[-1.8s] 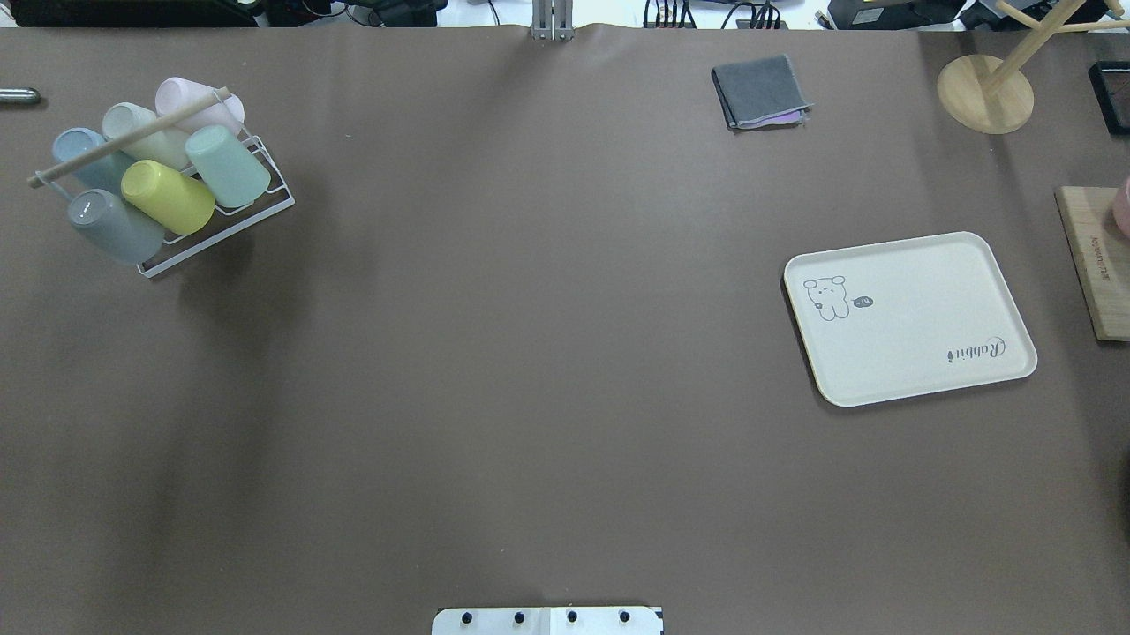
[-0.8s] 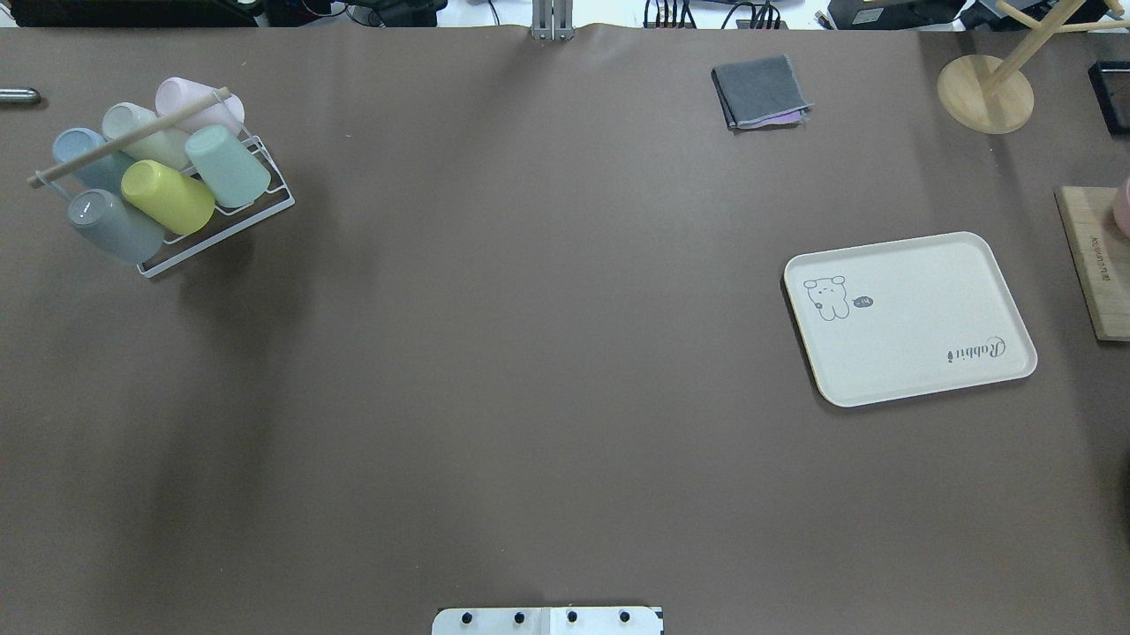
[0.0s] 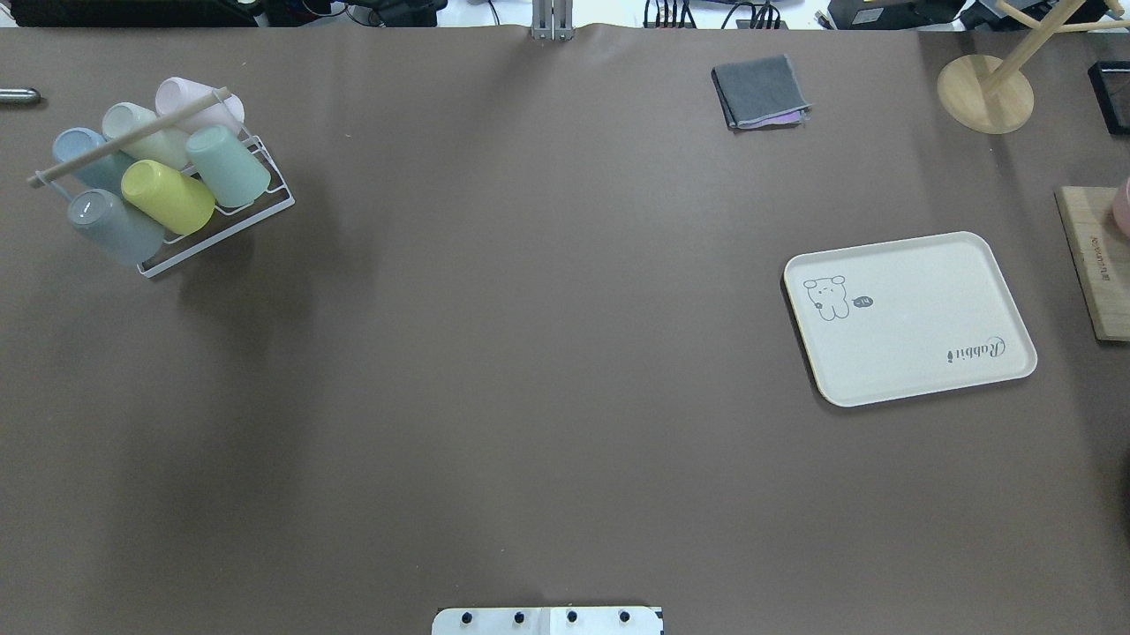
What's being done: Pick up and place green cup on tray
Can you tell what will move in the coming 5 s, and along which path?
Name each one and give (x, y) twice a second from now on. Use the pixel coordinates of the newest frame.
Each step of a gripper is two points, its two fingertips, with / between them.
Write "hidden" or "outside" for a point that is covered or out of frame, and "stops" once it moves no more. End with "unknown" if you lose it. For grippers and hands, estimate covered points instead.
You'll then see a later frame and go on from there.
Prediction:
robot's left gripper: outside outside outside (18, 94)/(65, 174) (115, 84)/(127, 166) (182, 108)/(164, 180) (219, 123)/(172, 180) (231, 129)/(173, 174) (241, 129)/(184, 170) (246, 133)/(190, 172) (253, 139)/(198, 176)
robot's right gripper: outside outside outside outside outside outside (1085, 284)/outside (1036, 292)/(1095, 284) (1000, 309)/(1059, 305) (991, 314)/(1042, 312) (998, 318)/(1011, 318)

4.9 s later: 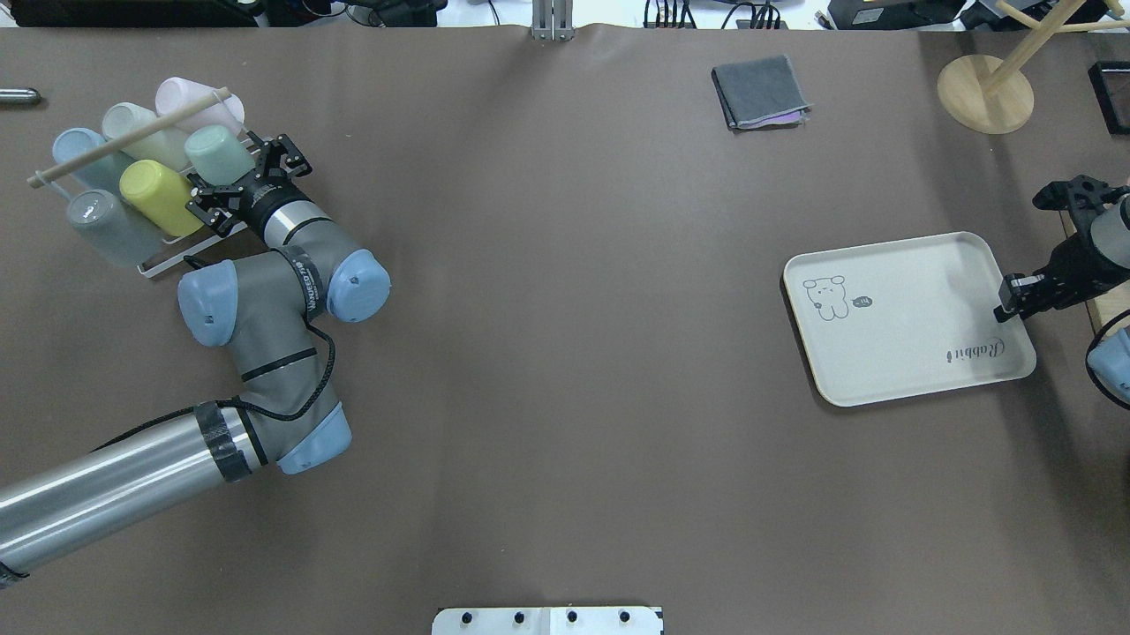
green cup: (228, 166) (229, 164) (230, 162) (228, 162) (227, 160) (227, 158) (225, 155) (221, 150) (214, 144) (206, 136) (189, 107)
white rabbit tray: (909, 319) (887, 312) (869, 306) (732, 277) (636, 284) (581, 314) (536, 343) (545, 374) (552, 389) (561, 386) (565, 385)
robot's left gripper: (250, 138)/(195, 176) (260, 139)/(205, 176) (263, 144)/(208, 180) (264, 147)/(209, 183) (263, 147)/(211, 181) (254, 148)/(215, 174) (255, 147)/(216, 171) (257, 145)/(216, 167) (243, 139)/(200, 160) (238, 128)/(192, 149) (224, 102)/(173, 122)
robot's right gripper: (995, 317)/(1016, 317) (995, 316)/(998, 316) (966, 295)/(968, 295) (841, 265)/(844, 266) (726, 286)/(729, 286) (670, 303)/(674, 303) (653, 344)/(656, 344) (663, 381)/(666, 381) (663, 387)/(666, 387) (677, 384)/(682, 384) (673, 347)/(721, 353)

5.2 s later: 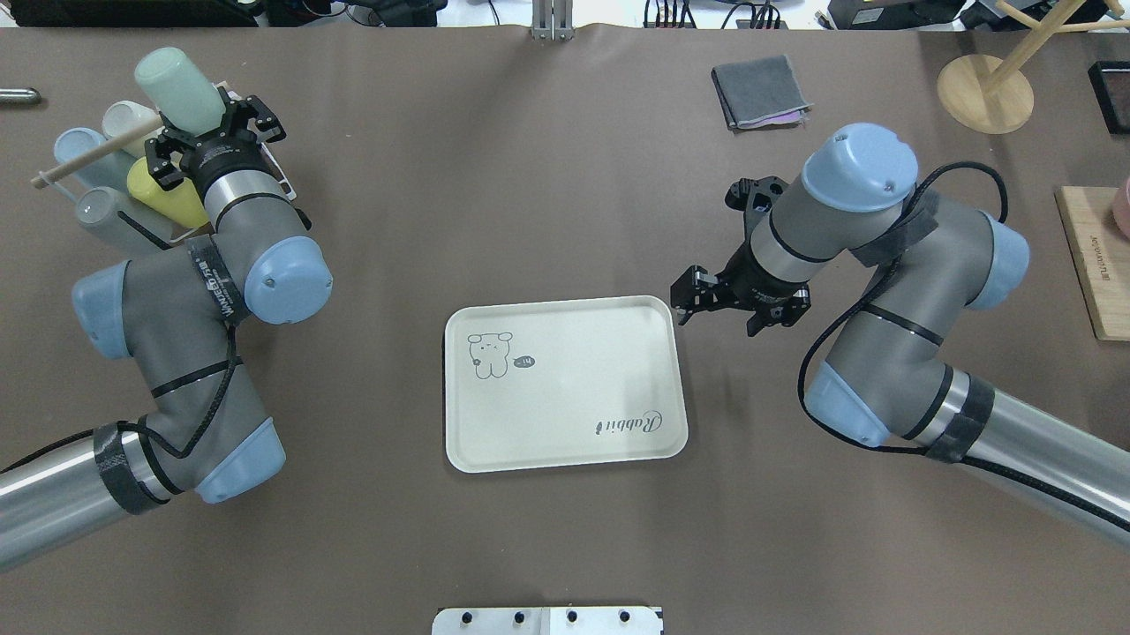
green cup: (182, 93) (182, 78) (233, 84) (287, 96) (374, 151) (475, 225) (572, 298) (580, 323) (564, 334) (560, 343) (567, 354)
robot's left gripper: (221, 93)/(169, 113) (222, 77)/(170, 100) (272, 77)/(224, 105) (354, 99)/(323, 137) (424, 130)/(410, 180) (514, 219)/(521, 271) (592, 276)/(612, 324) (589, 294)/(610, 339) (577, 304)/(597, 348) (572, 316)/(589, 360) (580, 325)/(596, 370)
robot's right gripper: (683, 322)/(743, 331) (815, 279)/(879, 284) (1011, 262)/(1082, 263) outside outside outside outside outside stops

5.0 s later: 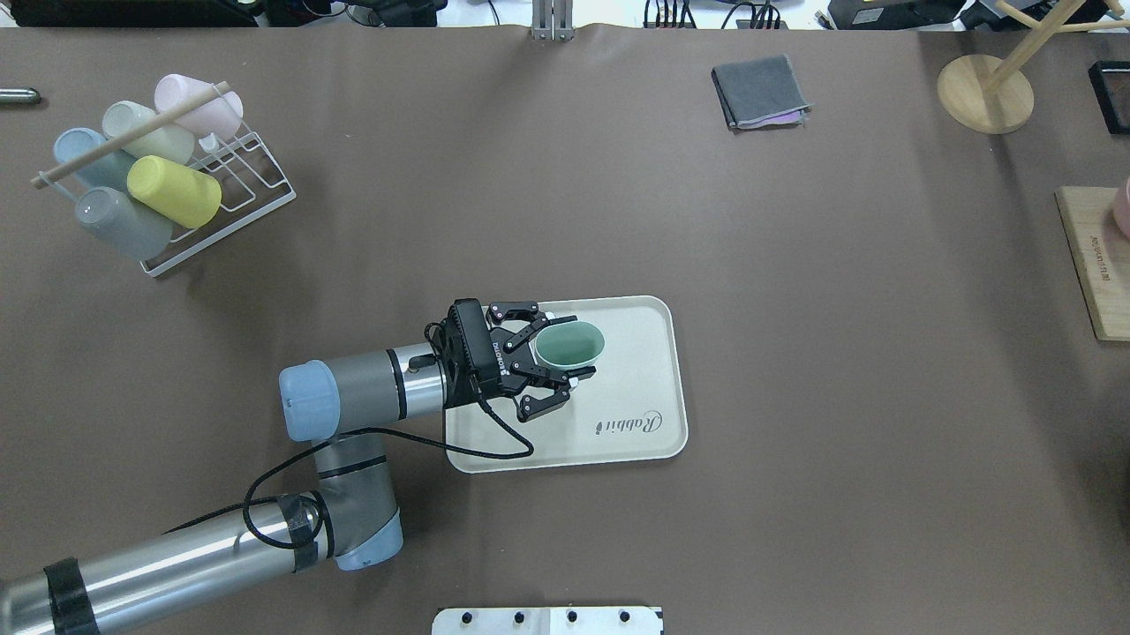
robot's left gripper: (580, 325)/(596, 370) (581, 328)/(596, 374) (580, 330)/(594, 376) (577, 329)/(593, 378) (565, 322)/(586, 387) (564, 320)/(585, 387) (565, 307)/(589, 376) (537, 233)/(568, 298) (409, 129)/(445, 194) (286, 34)/(329, 108) outside/(193, 58)

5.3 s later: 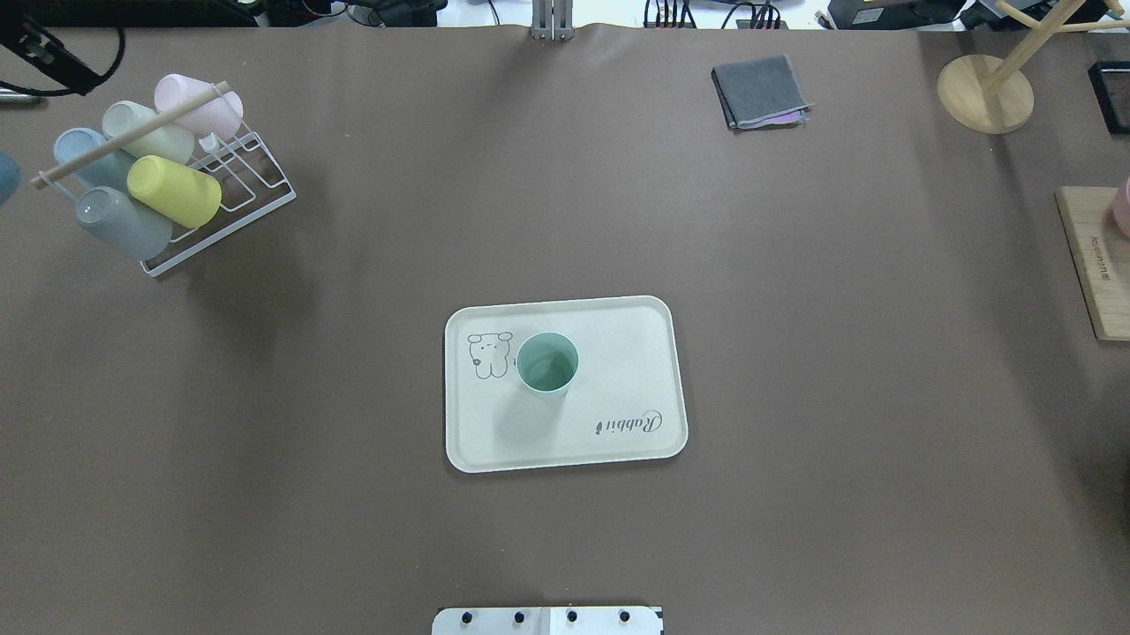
robot's left gripper: (23, 26)/(92, 82) outside outside outside outside outside stops

